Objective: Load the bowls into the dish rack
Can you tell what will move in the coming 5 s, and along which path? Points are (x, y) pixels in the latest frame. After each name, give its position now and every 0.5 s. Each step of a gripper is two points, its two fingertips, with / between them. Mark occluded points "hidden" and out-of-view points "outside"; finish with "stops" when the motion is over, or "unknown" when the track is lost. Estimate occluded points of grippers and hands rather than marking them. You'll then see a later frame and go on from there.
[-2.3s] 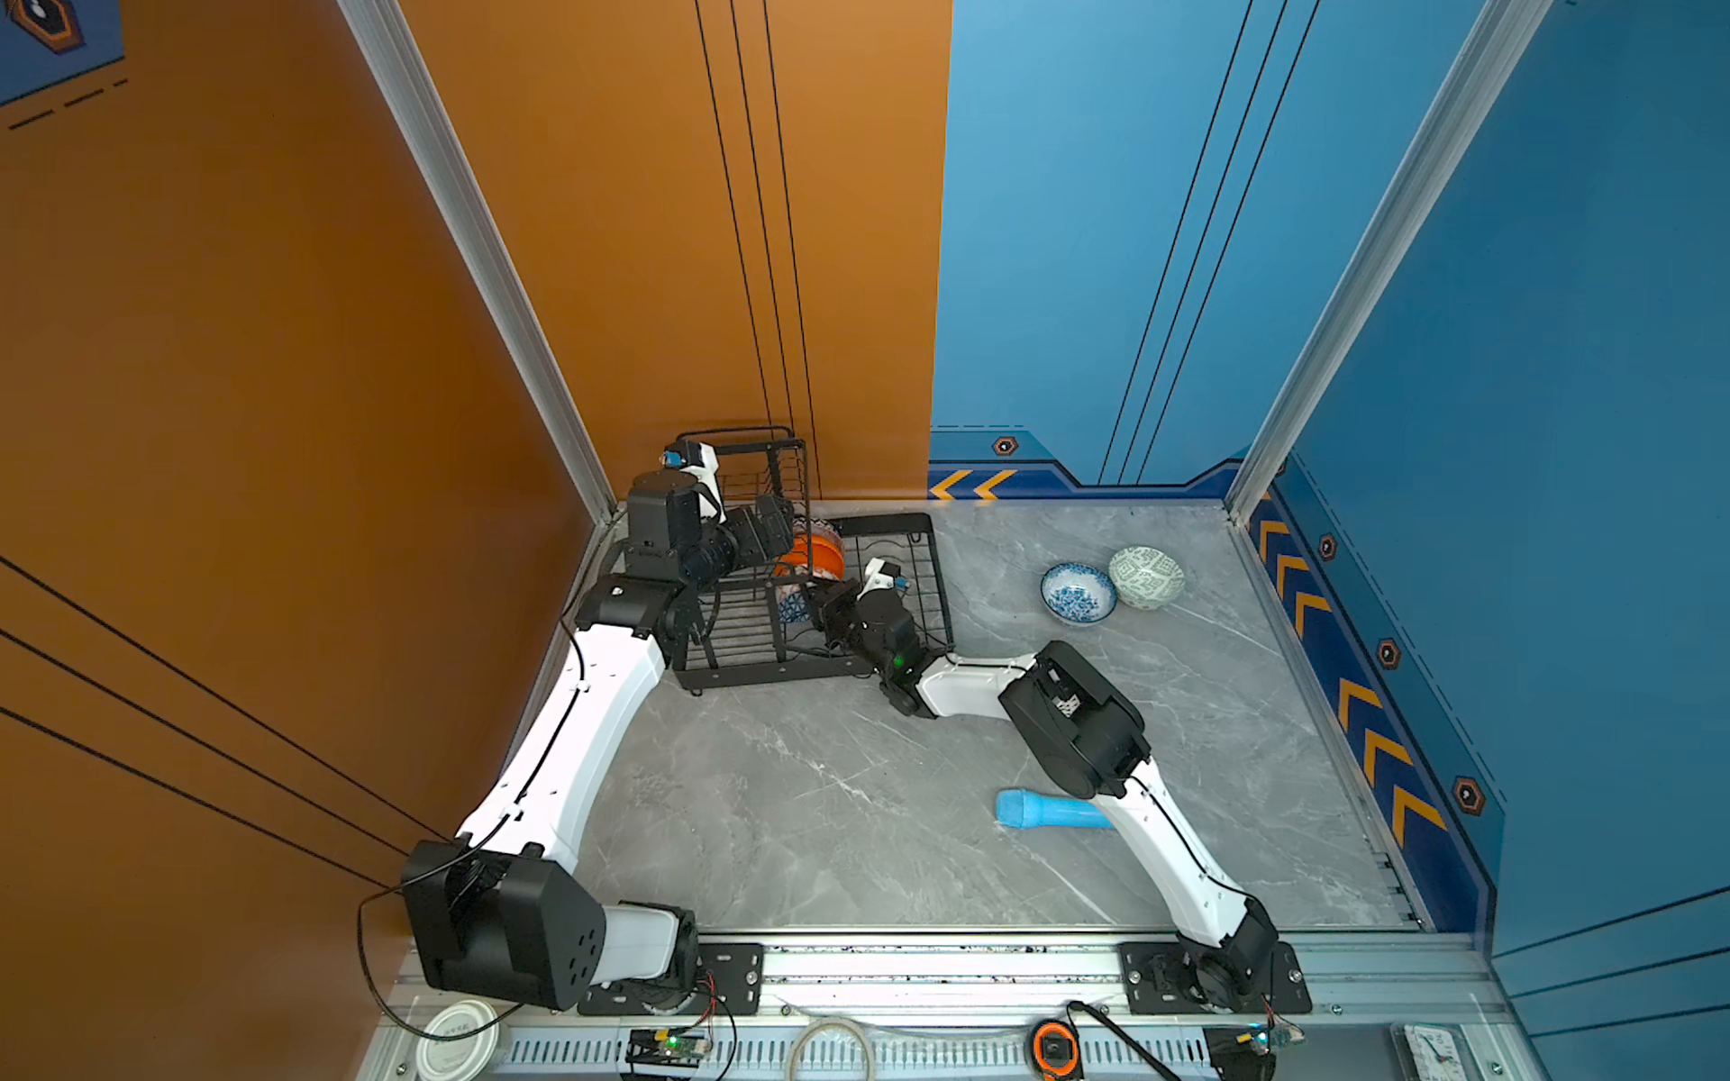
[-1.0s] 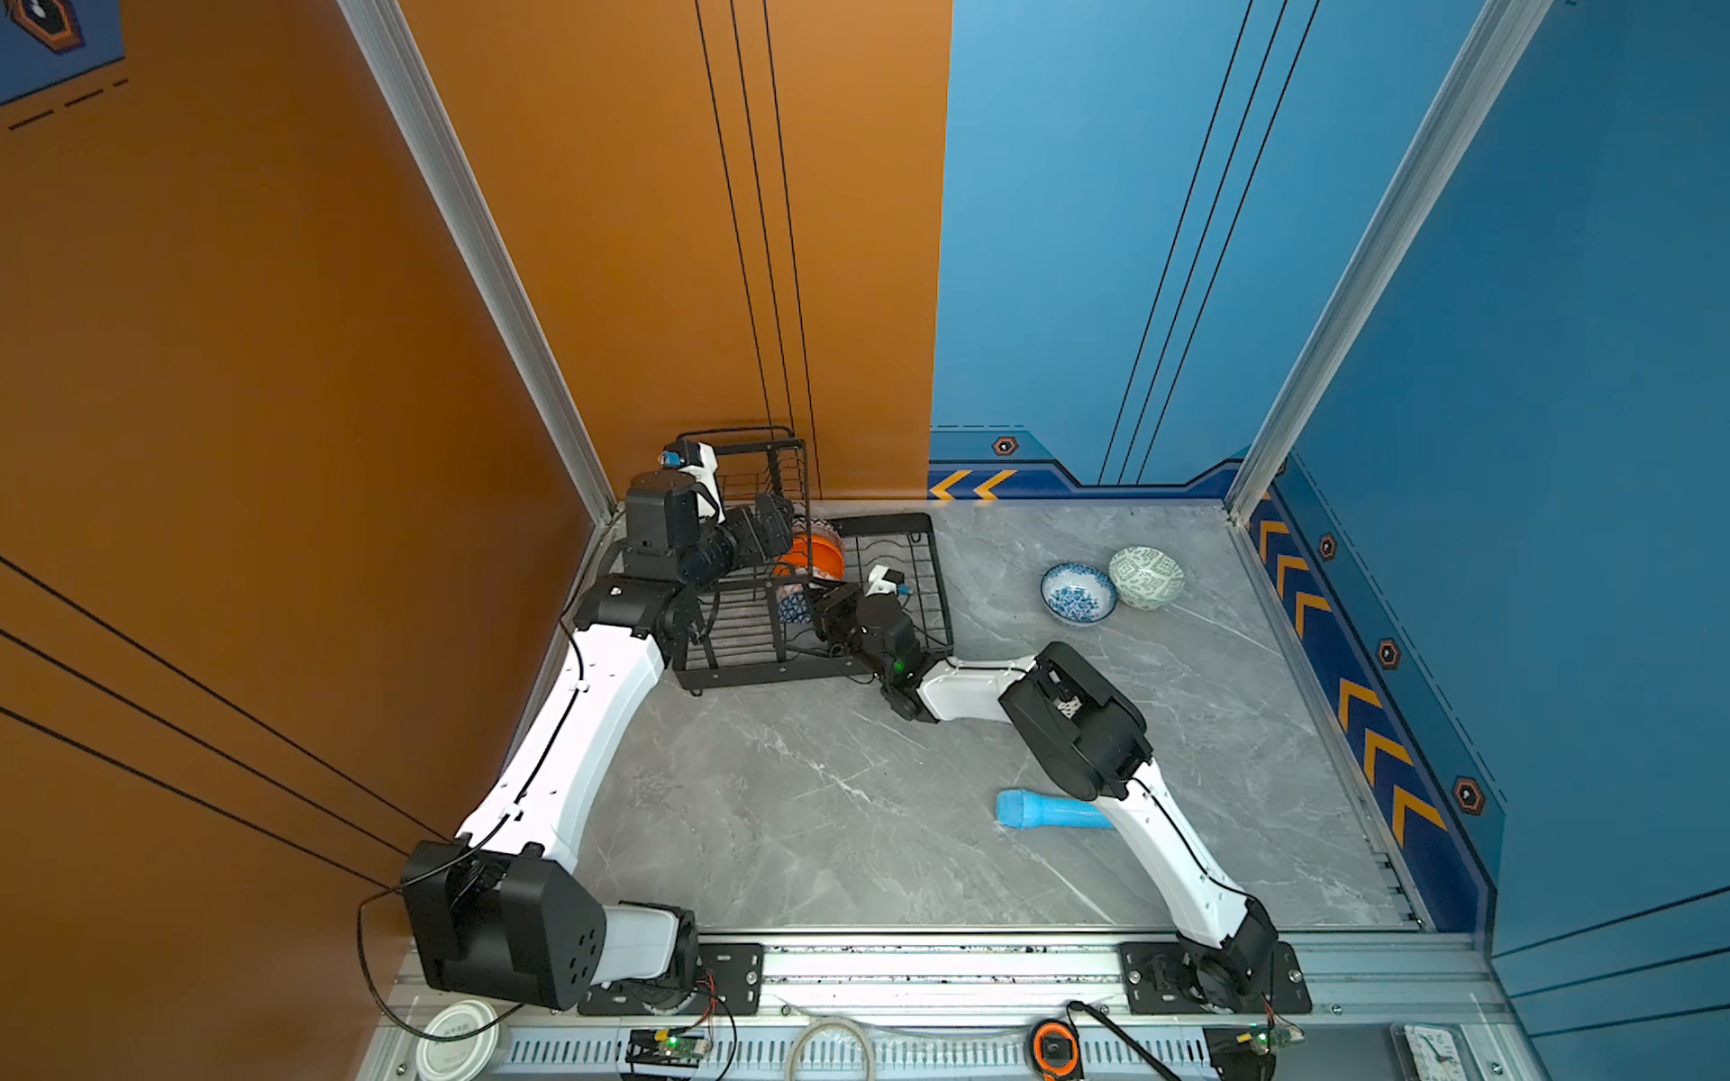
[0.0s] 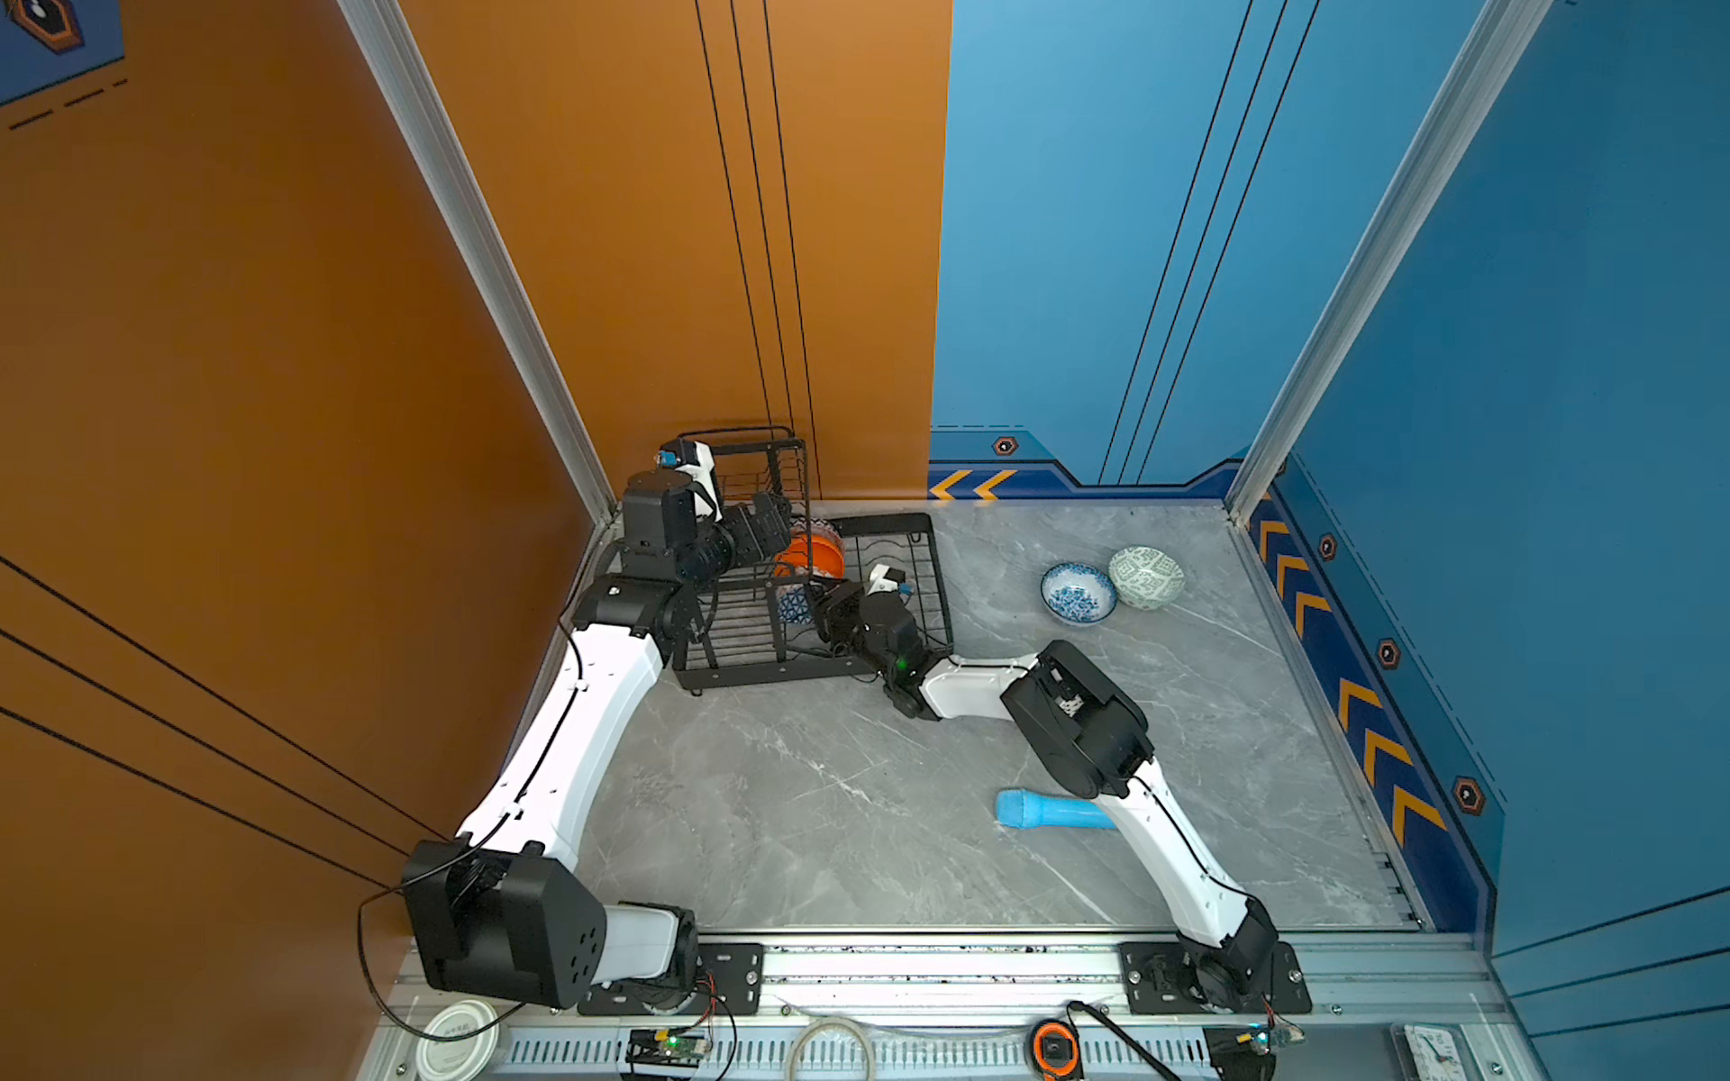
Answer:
robot's left gripper: (726, 524)/(787, 504) (726, 524)/(787, 504) (726, 524)/(787, 504) (725, 523)/(786, 503) (724, 523)/(785, 503) (753, 525)/(814, 509) (839, 543)/(905, 541) (931, 606)/(996, 621) (959, 676)/(1017, 688) (985, 686)/(1032, 692) (1005, 697)/(1030, 700)
robot's right gripper: (805, 577)/(808, 593) (806, 576)/(809, 592) (813, 576)/(817, 593) (822, 570)/(825, 586) (840, 556)/(846, 580) (875, 516)/(889, 559) (964, 497)/(994, 539) (1103, 540)/(1154, 581) (1110, 618)/(1170, 654) (1112, 627)/(1172, 661) (1117, 631)/(1178, 665)

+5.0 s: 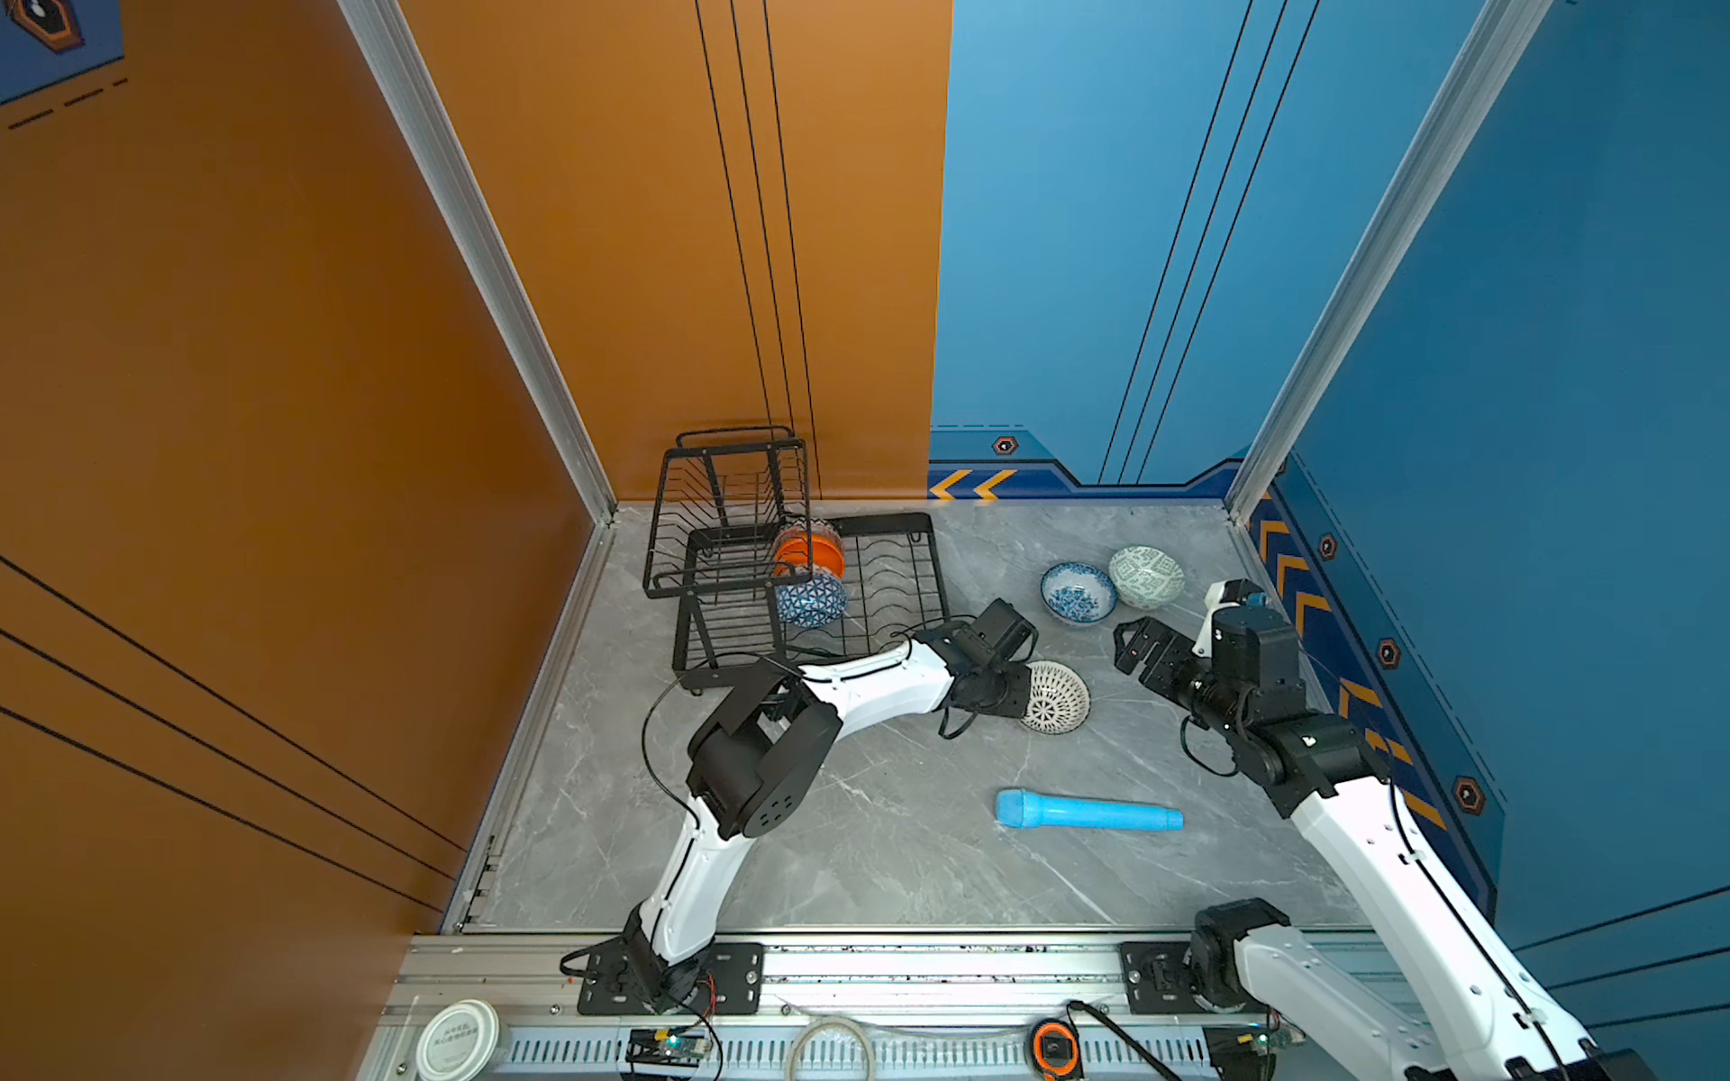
white lattice-patterned bowl: (1049, 697) (1051, 698) (1054, 700) (1046, 607) (1044, 569) (1047, 562) (1039, 557) (1039, 552) (1046, 537) (1052, 522) (1034, 517)
robot's left gripper: (1003, 698)/(1029, 701) (1015, 702)/(1029, 705) (1020, 692)/(1026, 692) (1006, 577)/(1013, 577) (1004, 552)/(1010, 553) (1009, 544)/(1017, 545) (1003, 546)/(1011, 547) (998, 550)/(1013, 552) (971, 543)/(1033, 553) (949, 552)/(1025, 567) (913, 535)/(984, 548)
robot's right gripper: (1117, 631)/(1177, 665) (1122, 640)/(1181, 676) (1120, 641)/(1177, 677) (1125, 585)/(1165, 630) (1070, 513)/(1092, 563) (1048, 506)/(1062, 545) (1033, 522)/(1036, 530) (1031, 524)/(1033, 529) (1040, 521)/(1041, 525) (1045, 504)/(1046, 507) (1032, 499)/(1032, 502)

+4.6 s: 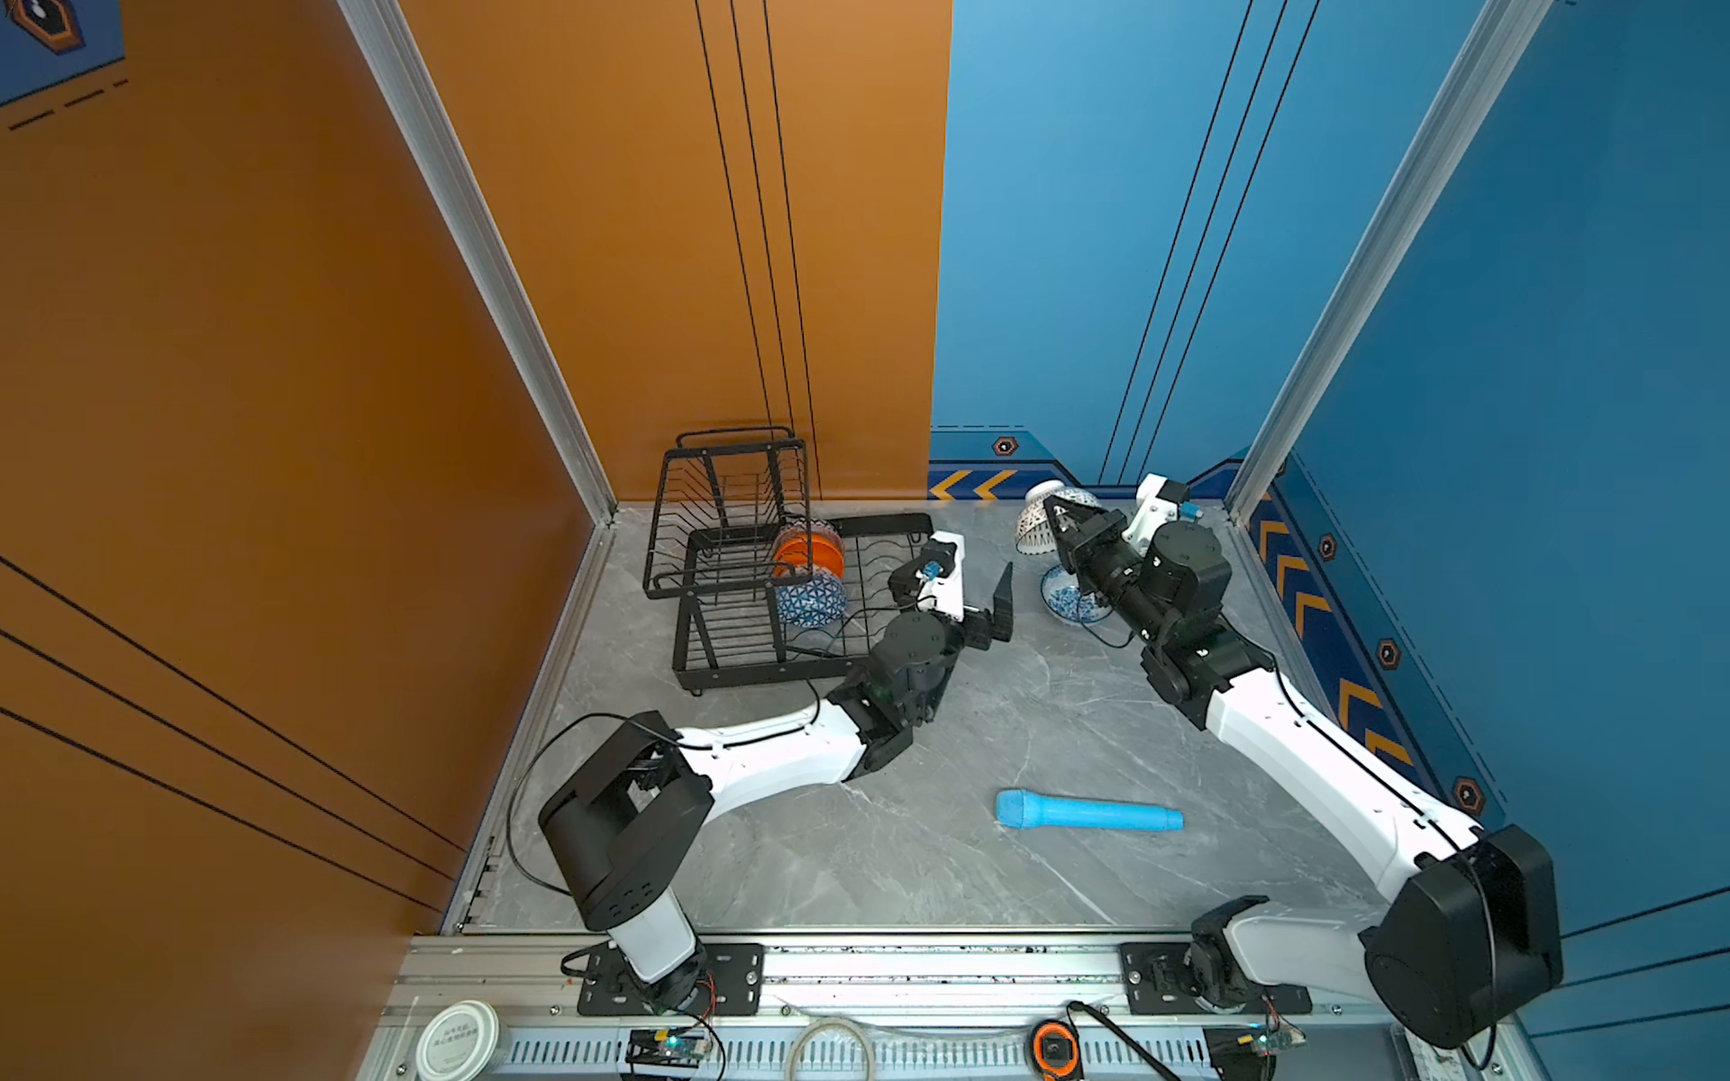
white lattice-patterned bowl: (1054, 519) (1027, 516) (976, 532) (946, 532) (916, 532) (887, 532) stops
robot's left gripper: (935, 549)/(1009, 565) (910, 540)/(981, 555) (818, 525)/(889, 533) (775, 519)/(845, 530) (781, 495)/(848, 511) (758, 483)/(822, 488) stops
robot's right gripper: (1047, 501)/(1048, 504) (1019, 503)/(1019, 506) (967, 520)/(967, 522) (901, 510)/(902, 512) (874, 527)/(875, 530) stops

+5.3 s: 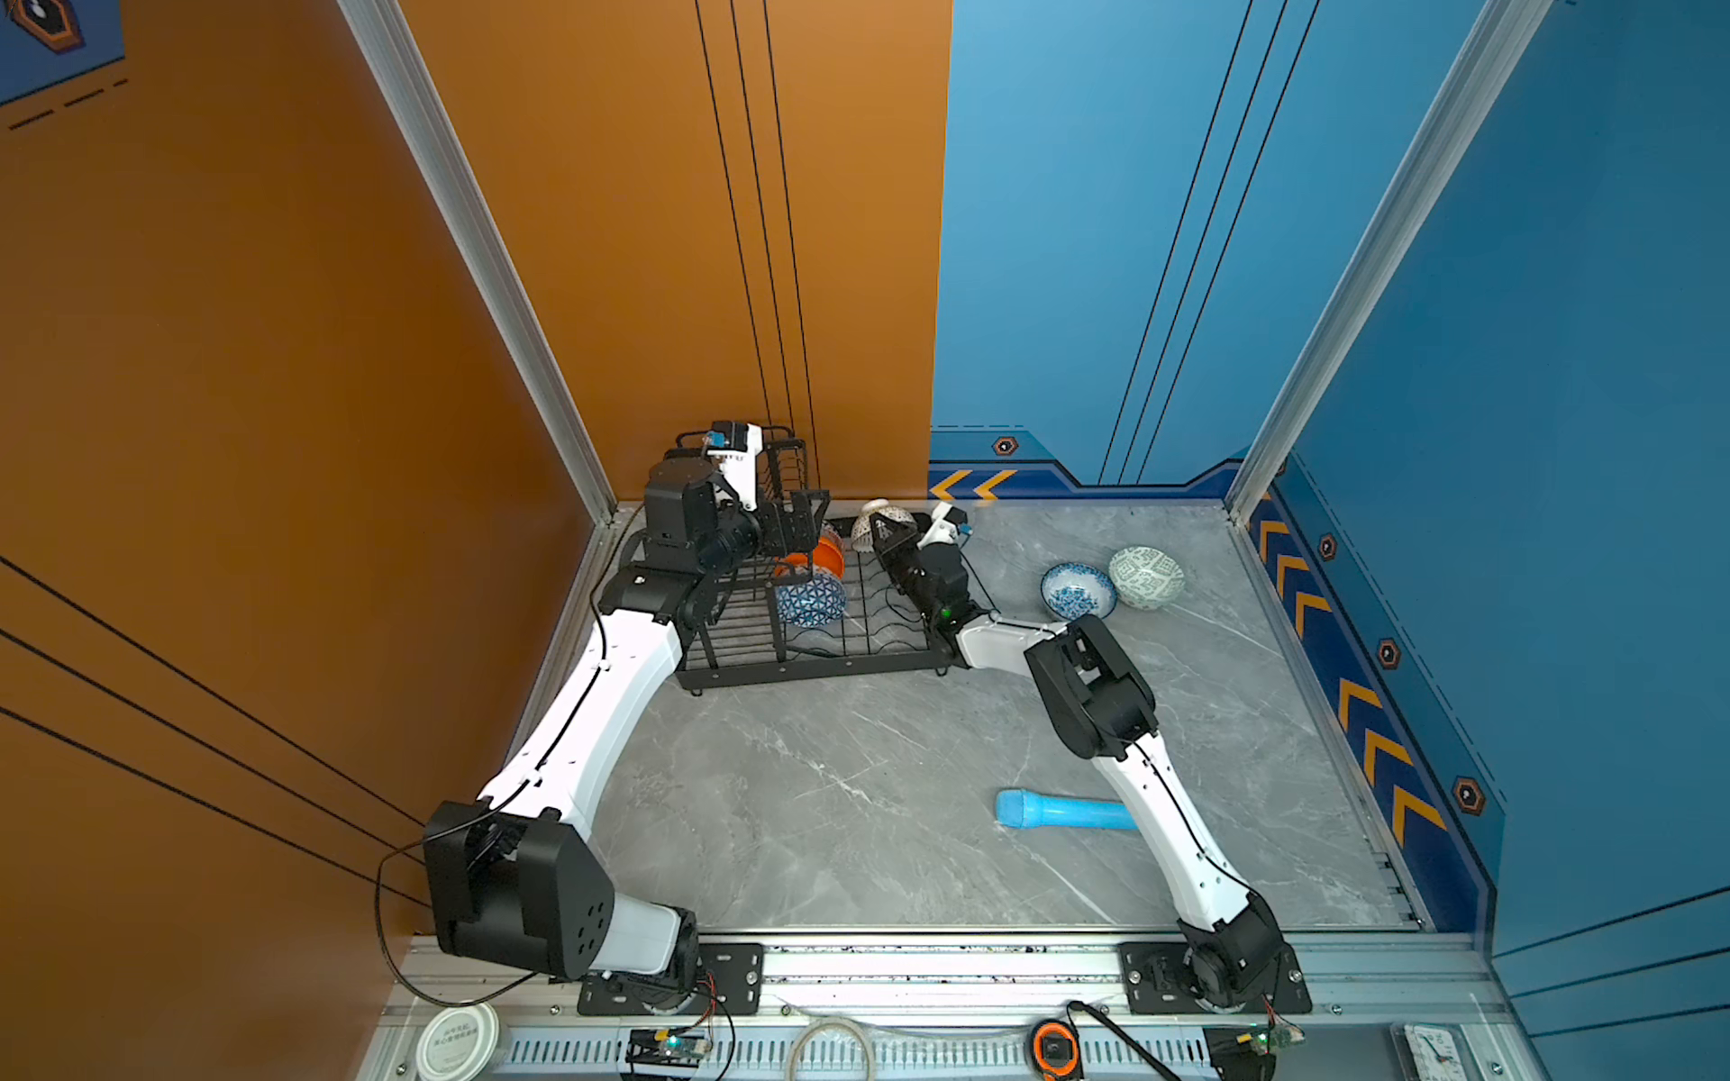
robot's left gripper: (765, 492)/(827, 496) (765, 492)/(827, 496) (765, 495)/(827, 499) (768, 495)/(829, 499) (768, 495)/(829, 499) (768, 495)/(829, 499) (768, 495)/(829, 499) (768, 495)/(829, 500) (768, 498)/(829, 502) (777, 501)/(839, 506) (833, 519)/(897, 536)
robot's right gripper: (874, 515)/(875, 517) (875, 523)/(876, 525) (875, 528)/(876, 530) (875, 529)/(876, 531) (872, 525)/(874, 529) (868, 522)/(871, 528) (870, 518)/(872, 524) (871, 524)/(874, 531) (878, 526)/(882, 536) (887, 511)/(899, 542) (935, 487)/(956, 529)

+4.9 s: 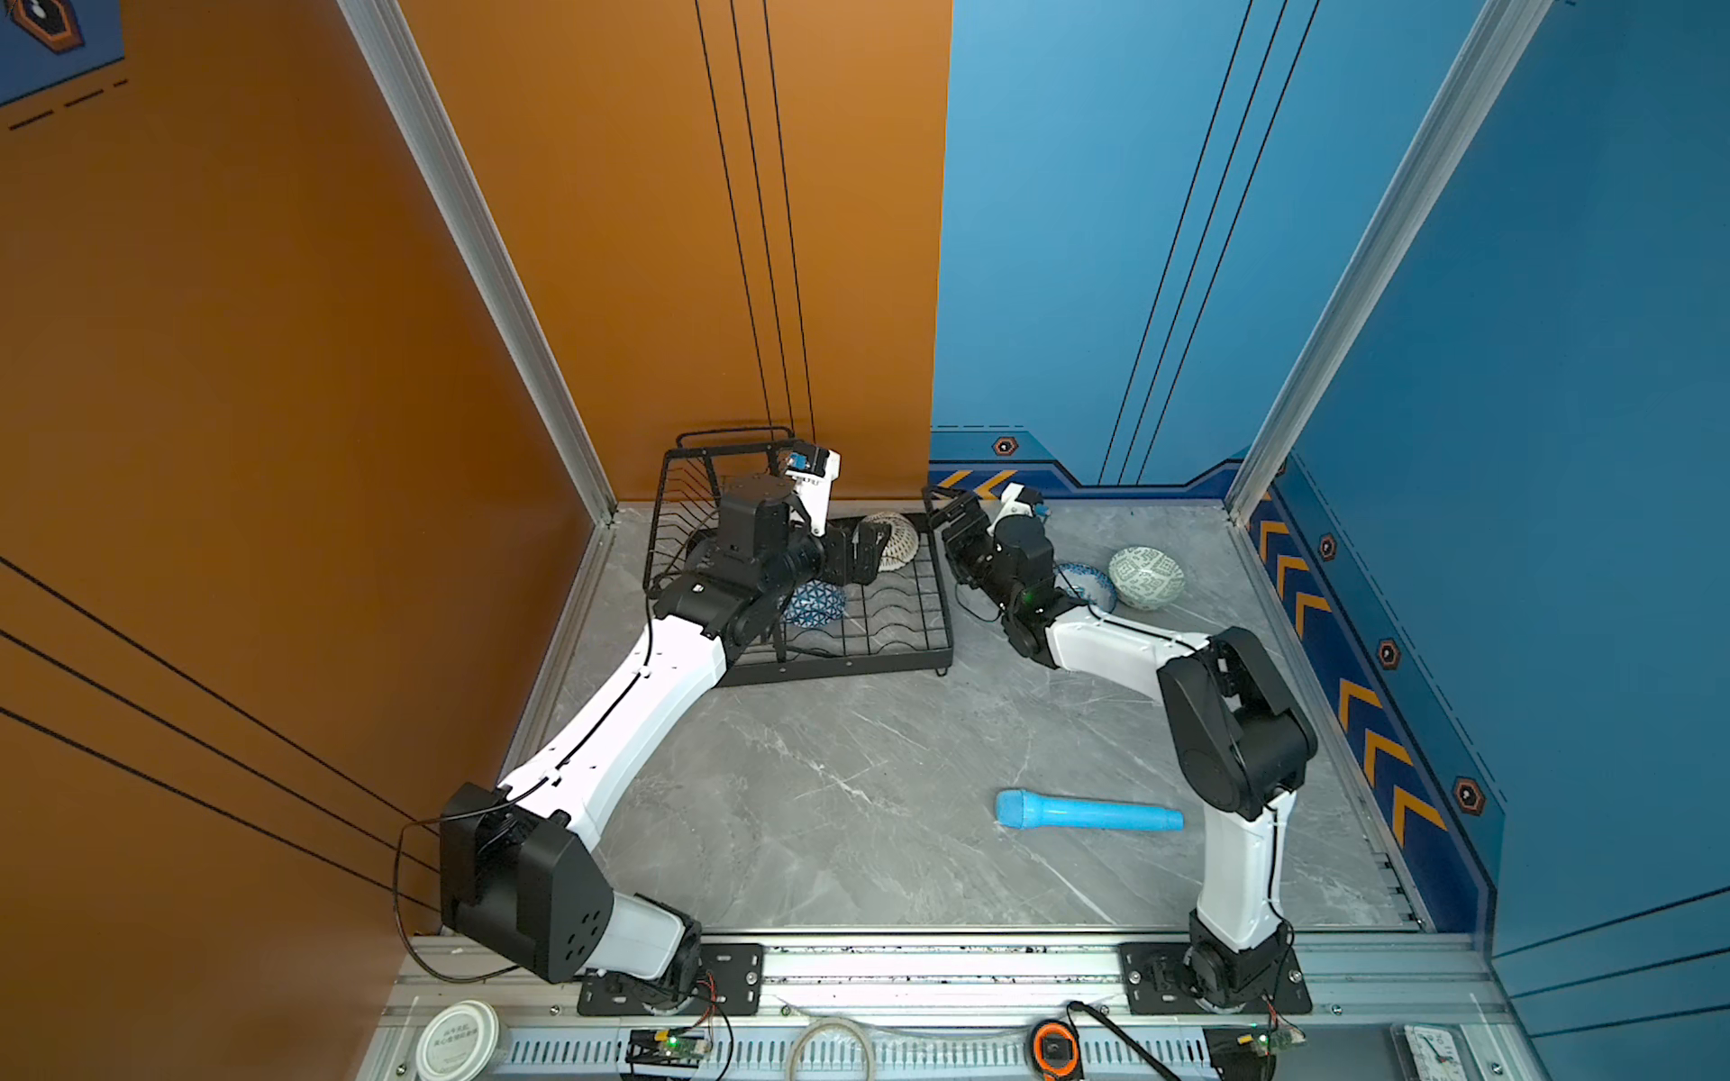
blue and white floral bowl: (1078, 592) (1078, 592) (1078, 592) (1078, 592) (1078, 592) (1078, 592) (1078, 594) (1077, 600) (1074, 607) (1057, 590) (1015, 546)
robot's left gripper: (826, 516)/(890, 531) (896, 545)/(961, 573) (977, 570)/(1040, 591) (1033, 573)/(1091, 583) (1041, 580)/(1086, 583) (1034, 584)/(1069, 584) (1038, 595)/(1063, 594) (1045, 598)/(1053, 598) (1041, 604)/(1045, 604) (1026, 582)/(1031, 582) (973, 540)/(978, 539)
robot's right gripper: (926, 489)/(944, 530) (1045, 509)/(1080, 550) (1134, 542)/(1169, 587) (1160, 558)/(1192, 606) (1169, 566)/(1197, 614) (1171, 571)/(1195, 620) (1175, 564)/(1196, 612) (1177, 566)/(1196, 616) (1175, 573)/(1194, 623) (1167, 572)/(1183, 622) (1117, 530)/(1131, 576)

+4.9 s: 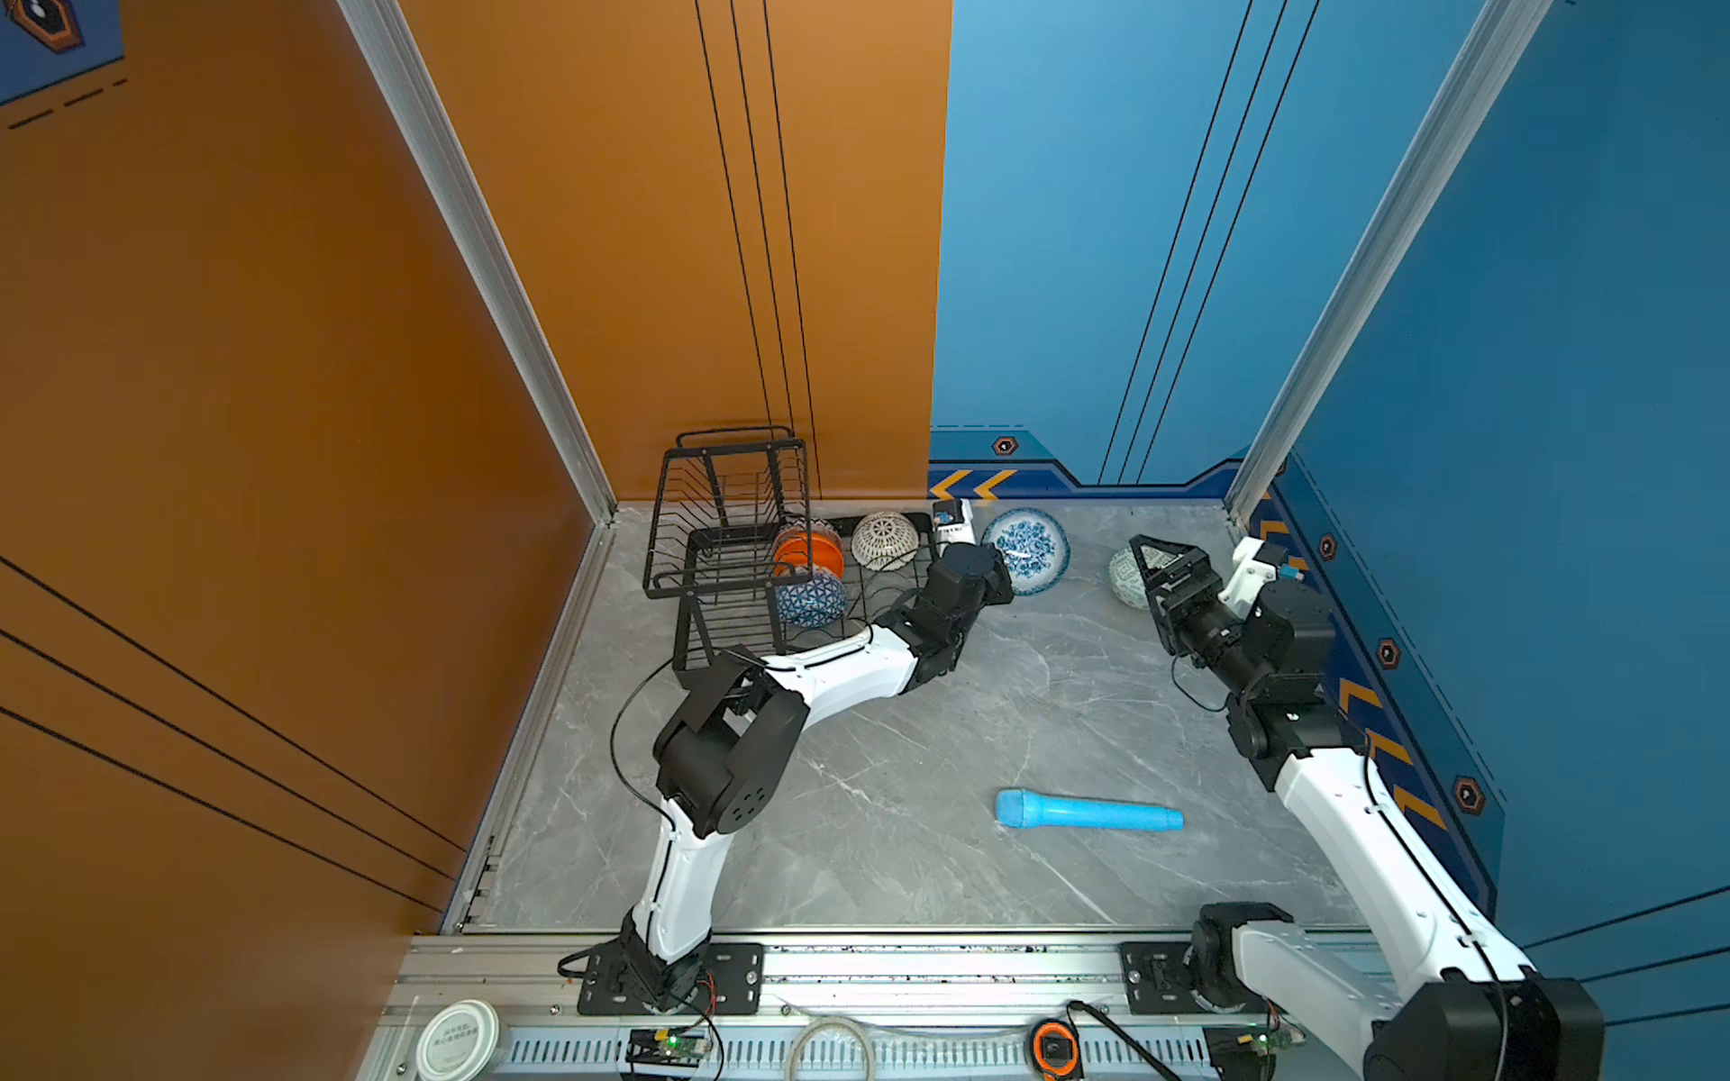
blue and white floral bowl: (1025, 551) (978, 524) (968, 504) (960, 513) (949, 516) (943, 509) (941, 499) (941, 487) (943, 481) (943, 495) (943, 476)
robot's left gripper: (988, 546)/(993, 545) (937, 520)/(942, 519) (927, 496)/(933, 495) (921, 505)/(927, 505) (906, 511)/(912, 510) (900, 508)/(906, 507) (899, 497)/(904, 497) (896, 493)/(906, 492) (884, 490)/(912, 488) (853, 505)/(904, 501) (832, 511)/(905, 506)
robot's right gripper: (1133, 541)/(1146, 588) (1043, 497)/(1057, 542) (977, 463)/(988, 505) (960, 453)/(965, 479) (951, 469)/(954, 484) (941, 475)/(942, 481) (939, 472)/(940, 476) (933, 470)/(934, 474) (933, 468)/(934, 471) (929, 478)/(930, 480) (935, 461)/(936, 464)

